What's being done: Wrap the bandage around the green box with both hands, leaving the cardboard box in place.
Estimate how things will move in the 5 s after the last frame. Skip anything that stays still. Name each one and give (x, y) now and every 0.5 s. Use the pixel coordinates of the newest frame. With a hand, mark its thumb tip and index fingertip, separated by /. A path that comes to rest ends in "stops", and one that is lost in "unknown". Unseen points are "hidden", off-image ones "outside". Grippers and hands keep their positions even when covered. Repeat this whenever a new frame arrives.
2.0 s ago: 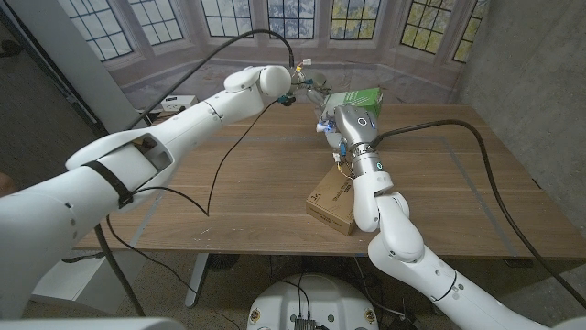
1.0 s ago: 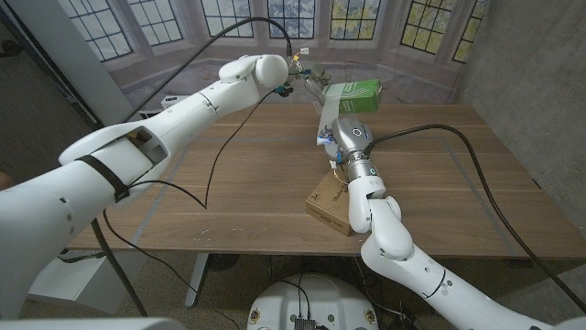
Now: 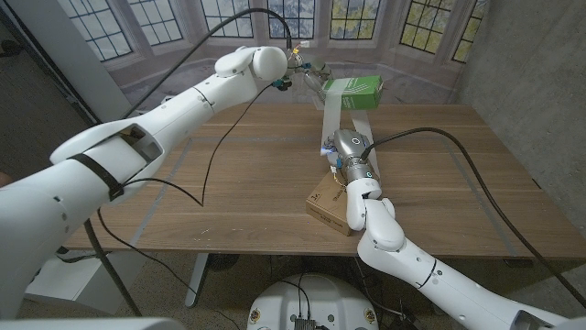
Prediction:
green box: (353, 93) (352, 94) (352, 94) (348, 96) (342, 98) (336, 101) (337, 105) (340, 109) (342, 114) (340, 116) (336, 120)
white bandage: (345, 122) (346, 122) (347, 122) (345, 121) (341, 120) (336, 121) (337, 123) (337, 124) (337, 126) (334, 129) (330, 132)
left robot hand: (324, 96)/(332, 85) (323, 98)/(331, 86) (324, 99)/(331, 86) (320, 100)/(327, 87) (313, 102)/(321, 89) (307, 105)/(315, 92) (308, 109)/(316, 95) (310, 113)/(318, 98) (311, 118)/(320, 104) (310, 122)/(317, 107) (305, 125)/(314, 111)
right robot hand: (324, 148)/(329, 143) (328, 150)/(332, 145) (333, 150)/(338, 145) (340, 150)/(345, 144) (345, 149)/(350, 143) (346, 147)/(352, 141) (347, 142)/(353, 137) (349, 135)/(355, 130) (352, 129)/(357, 124) (354, 127)/(360, 121) (356, 124)/(361, 117)

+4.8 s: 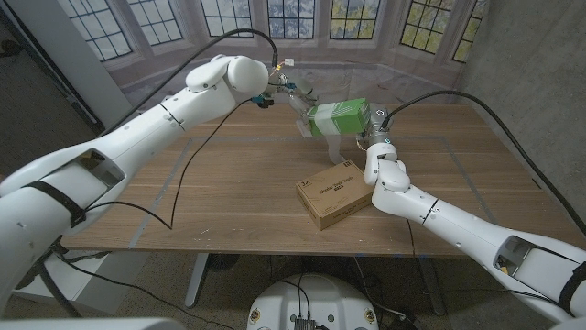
green box: (339, 117) (333, 124) (331, 128) (331, 134) (332, 137) (332, 139) (333, 142) stops
white bandage: (331, 131) (327, 134) (326, 135) (328, 135) (330, 134) (332, 131) (333, 130) (333, 129) (331, 127) (331, 122) (330, 119)
left robot hand: (309, 124)/(316, 109) (302, 127)/(312, 113) (300, 129)/(311, 116) (301, 133)/(312, 121) (302, 136)/(313, 124) (303, 138)/(314, 126) stops
right robot hand: (356, 126)/(362, 119) (357, 121)/(361, 115) (358, 118)/(363, 111) (358, 113)/(362, 106) (356, 105)/(360, 99) (353, 98)/(357, 92) (350, 94)/(355, 88) (348, 91)/(353, 85) (346, 88)/(350, 81) stops

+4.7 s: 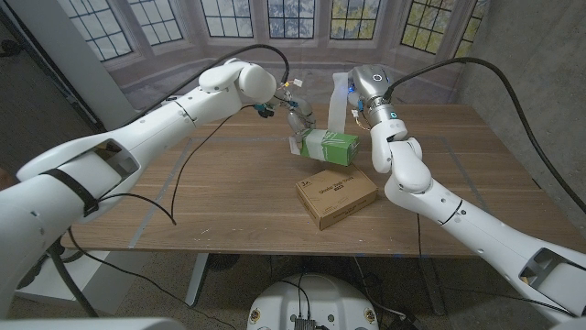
green box: (330, 147) (330, 144) (330, 141) (330, 140) (330, 140) (331, 138) (331, 133) (329, 125) (329, 120) (330, 114) (334, 110)
white bandage: (331, 120) (330, 118) (329, 118) (328, 123) (327, 126) (326, 125) (323, 122) (321, 117) (321, 115) stops
left robot hand: (300, 142)/(312, 131) (301, 140)/(313, 128) (302, 138)/(314, 125) (303, 138)/(315, 125) (304, 137)/(316, 124) (306, 136)/(318, 123) (305, 130)/(317, 118) (304, 123)/(315, 111) (304, 119)/(314, 106) (304, 114)/(314, 102) (306, 111)/(316, 100)
right robot hand: (346, 85)/(349, 78) (344, 88)/(348, 80) (341, 92)/(346, 84) (338, 97)/(343, 89) (336, 99)/(341, 91) (336, 99)/(340, 91) (330, 101)/(334, 93) (324, 103)/(329, 95) (320, 106)/(324, 99) (314, 115)/(319, 108) (311, 125)/(316, 117)

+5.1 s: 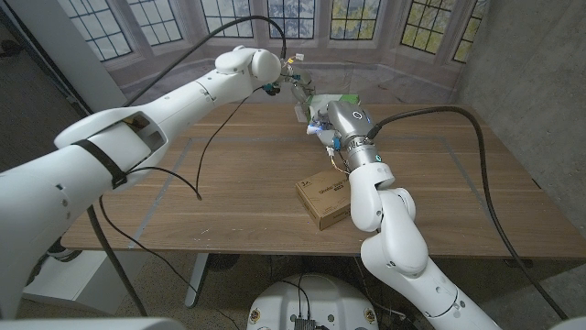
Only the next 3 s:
green box: (334, 109) (337, 106) (339, 104) (340, 99) (342, 95) (345, 94) (348, 96)
white bandage: (320, 110) (321, 111) (323, 110) (326, 107) (328, 105) stops
left robot hand: (307, 111)/(316, 99) (309, 108)/(318, 96) (310, 105)/(319, 93) (312, 100)/(320, 88) (314, 96)/(322, 84) stops
right robot hand: (310, 126)/(315, 119) (309, 135)/(315, 127) (311, 140)/(317, 133) (311, 145)/(318, 137) (311, 148)/(318, 140) stops

